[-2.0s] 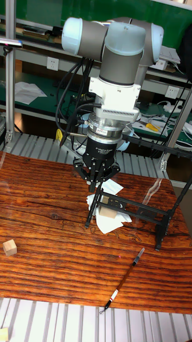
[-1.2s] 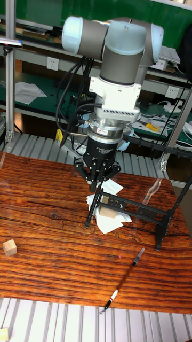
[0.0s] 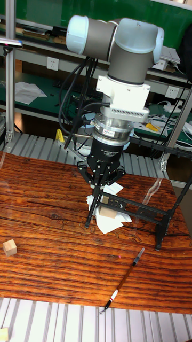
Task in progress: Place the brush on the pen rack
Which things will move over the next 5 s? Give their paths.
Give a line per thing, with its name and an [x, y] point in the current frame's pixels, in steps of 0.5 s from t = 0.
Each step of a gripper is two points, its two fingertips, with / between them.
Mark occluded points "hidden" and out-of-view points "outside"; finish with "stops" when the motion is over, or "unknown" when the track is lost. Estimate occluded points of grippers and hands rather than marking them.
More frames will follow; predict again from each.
black two-finger gripper: [94, 196]/[96, 196] [100, 199]/[103, 200] [106, 203]/[109, 203] [112, 206]/[114, 206] [115, 206]/[118, 207] [118, 205]/[121, 206] [120, 203]/[123, 203] [122, 200]/[124, 200] [123, 200]/[126, 200] [124, 199]/[127, 199] [125, 200]/[128, 200]

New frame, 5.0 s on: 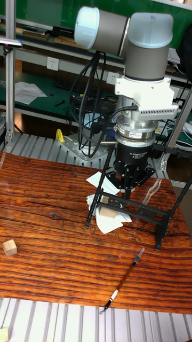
black two-finger gripper: [125, 200]/[128, 200] [126, 201]/[128, 201] [126, 202]/[128, 202] [129, 209]/[131, 209] [134, 218]/[136, 218] [139, 223]/[141, 223] [142, 229]/[145, 228] [146, 234]/[149, 233] [146, 235]/[148, 235] [142, 234]/[145, 234] [139, 235]/[142, 235]

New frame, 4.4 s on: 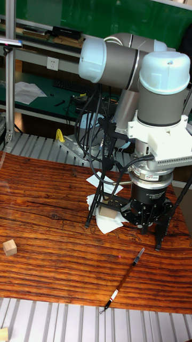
black two-finger gripper: [143, 234]/[145, 234] [140, 235]/[143, 235] [137, 236]/[140, 236] [135, 237]/[138, 237] [132, 252]/[135, 251] [130, 261]/[132, 261] [128, 265]/[131, 265] [120, 266]/[123, 266] [116, 269]/[119, 269] [114, 273]/[117, 273] [116, 276]/[119, 276]

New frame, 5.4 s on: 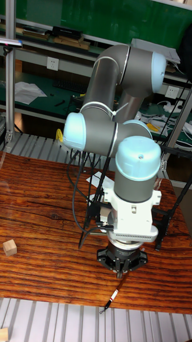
black two-finger gripper: [118, 278]/[121, 278] [119, 280]/[122, 280] [120, 282]/[123, 282] [120, 286]/[123, 286] [120, 288]/[123, 289] [120, 289]/[124, 290] [119, 291]/[124, 292] [119, 290]/[125, 292] [118, 287]/[127, 289] [118, 283]/[127, 285] [118, 277]/[127, 278]

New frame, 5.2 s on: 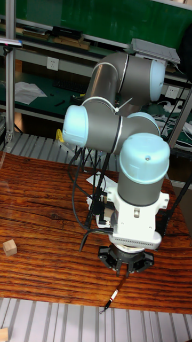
black two-finger gripper: [118, 276]/[127, 277] [119, 276]/[128, 277] [119, 277]/[128, 277] [120, 277]/[130, 277] [121, 277]/[130, 277] [121, 278]/[130, 278] [122, 281]/[131, 280] [124, 283]/[133, 283] [125, 285]/[134, 285] [125, 287]/[135, 286] [126, 288]/[135, 288]

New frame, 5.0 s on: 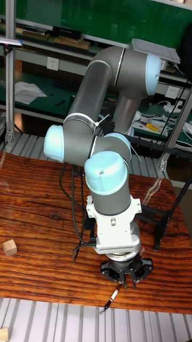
brown calligraphy brush: [124, 279] [124, 279] [124, 279] [124, 279] [123, 279] [122, 278] [120, 278] [117, 277] [116, 277] stops
black two-finger gripper: [126, 288]/[135, 288] [124, 290]/[133, 289] [122, 292]/[132, 291] [121, 293]/[130, 292] [119, 293]/[128, 292] [116, 292]/[125, 292] [112, 292]/[121, 291] [107, 291]/[117, 290] [105, 290]/[115, 289] [106, 290]/[117, 289] [107, 289]/[119, 289]

